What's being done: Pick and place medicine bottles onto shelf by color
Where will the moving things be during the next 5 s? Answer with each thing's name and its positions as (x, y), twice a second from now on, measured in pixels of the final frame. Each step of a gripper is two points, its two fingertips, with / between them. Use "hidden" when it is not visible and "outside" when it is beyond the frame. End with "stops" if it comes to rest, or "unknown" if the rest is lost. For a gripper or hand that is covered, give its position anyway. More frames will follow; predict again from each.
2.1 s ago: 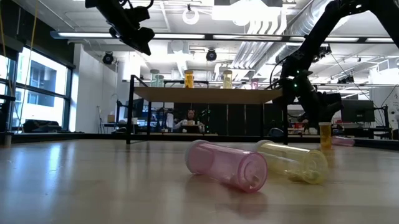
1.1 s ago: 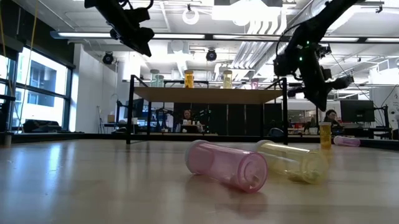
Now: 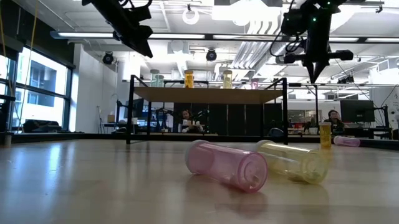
pink medicine bottle: (347, 141) (347, 141) (347, 141) (347, 141) (347, 141) (347, 141) (352, 142) (363, 142) (373, 143) stops
robot's left gripper: (147, 55)/(152, 57) (151, 53)/(156, 54) (152, 50)/(157, 52) (154, 49)/(158, 51) (154, 48)/(158, 50) stops
robot's right gripper: (313, 84)/(313, 84) (316, 86)/(316, 86) (332, 113)/(332, 113) (330, 128)/(330, 128) (330, 126)/(330, 126) (328, 135)/(328, 135) (337, 138)/(337, 138) (356, 139)/(356, 139) (354, 124)/(354, 124) (368, 129)/(368, 129) (375, 136)/(375, 136)

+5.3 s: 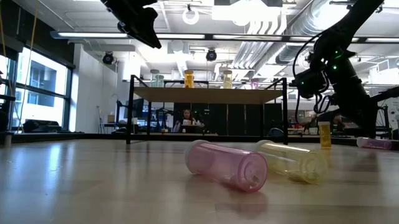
pink medicine bottle: (374, 143) (355, 143) (347, 142) (349, 142) (350, 142) (349, 142) (349, 142) (349, 142) (349, 142) (351, 141) (351, 136)
robot's left gripper: (155, 47)/(160, 48) (155, 47)/(160, 48) (155, 47)/(160, 48) (155, 47)/(160, 48) (154, 47)/(159, 48) (146, 49)/(152, 52) (141, 52)/(146, 56) stops
robot's right gripper: (378, 138)/(378, 138) (376, 142)/(376, 142) (359, 129)/(359, 129) (343, 124)/(343, 124) (344, 125)/(344, 125) (334, 125)/(347, 125) (334, 124)/(346, 125) (337, 132)/(348, 131) (341, 140)/(352, 139) (342, 146)/(352, 146) (346, 143)/(353, 142)

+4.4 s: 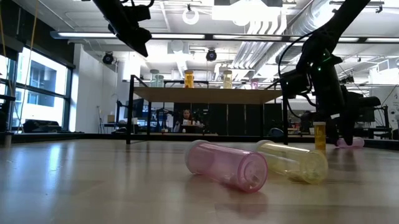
pink medicine bottle: (350, 142) (351, 137) (336, 114) (307, 78) (289, 57) hidden hidden hidden hidden hidden hidden
robot's left gripper: (141, 52)/(147, 56) (141, 52)/(147, 56) (142, 52)/(147, 56) (150, 54)/(154, 56) (158, 54)/(161, 51) (182, 15)/(182, 2) outside outside outside outside outside
robot's right gripper: (342, 146)/(352, 146) (345, 145)/(351, 144) (329, 121)/(334, 122) (297, 82)/(301, 85) (263, 43)/(265, 47) outside/(247, 0) outside outside outside outside outside

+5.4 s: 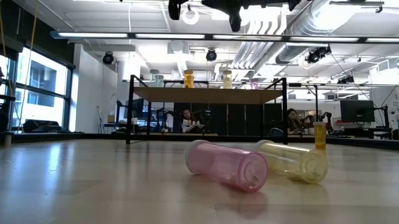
pink medicine bottle: hidden (198, 6) (196, 13) (193, 20) (193, 22) (195, 18) (195, 19) (195, 20) (226, 16) (250, 40) (257, 68)
robot's left gripper: outside (204, 10)/(205, 5) (201, 20)/(202, 16) (198, 26)/(199, 23) (196, 28)/(198, 26) (198, 25)/(200, 21) (199, 24)/(200, 21) (198, 25)/(201, 20) (190, 20)/(195, 13) stops
robot's right gripper: outside/(202, 3) (221, 7)/(222, 16) outside outside outside/(195, 7) (192, 3)/(194, 14) (193, 7)/(194, 12) (194, 10)/(195, 15) (221, 8)/(223, 12) (245, 34)/(248, 36) (253, 63)/(257, 64)

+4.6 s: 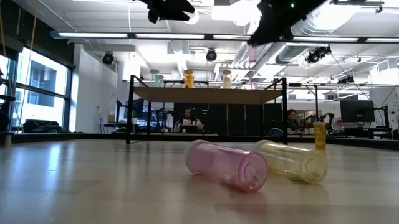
pink medicine bottle: (252, 52) (258, 72) (259, 80) (258, 82) (255, 79) (255, 80) (255, 82) (255, 82) (257, 82) stops
robot's right gripper: (248, 45)/(251, 47) (254, 66)/(257, 67) (254, 74)/(258, 75) (253, 76)/(257, 77) (250, 71)/(256, 74) (250, 72)/(257, 74) (251, 74)/(258, 76) (252, 75)/(256, 76) (255, 75)/(260, 76) stops

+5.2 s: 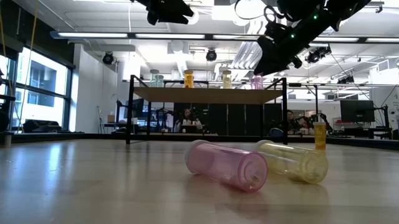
yellow medicine bottle: (291, 162) (291, 162) (291, 162) (291, 162) (291, 162) (291, 162) (291, 162) (291, 162) (291, 162) (283, 156) (259, 139)
robot's left gripper: (188, 22)/(192, 15) (188, 22)/(192, 16) (184, 28)/(189, 22) (181, 30)/(186, 27) (168, 12)/(171, 5) outside (153, 2)/outside outside stops
robot's right gripper: (254, 74)/(260, 76) (251, 54)/(257, 56) (261, 44)/(266, 49) (274, 29)/(282, 39) outside outside (265, 11)/(284, 29) (268, 63)/(300, 79) (269, 146)/(308, 152) (288, 176)/(309, 176) (234, 116)/(244, 119)

